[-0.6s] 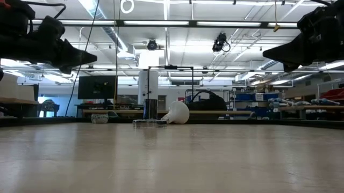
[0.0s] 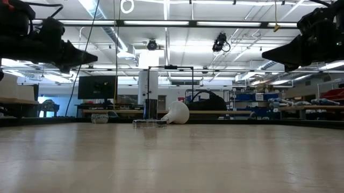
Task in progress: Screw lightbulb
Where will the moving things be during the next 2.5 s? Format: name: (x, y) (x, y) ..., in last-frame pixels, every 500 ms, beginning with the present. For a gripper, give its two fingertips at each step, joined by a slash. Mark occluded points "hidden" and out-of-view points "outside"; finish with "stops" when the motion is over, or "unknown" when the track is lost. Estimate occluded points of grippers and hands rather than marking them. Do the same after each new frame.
robot's left gripper: (98, 59)/(98, 59) (98, 51)/(98, 51) stops

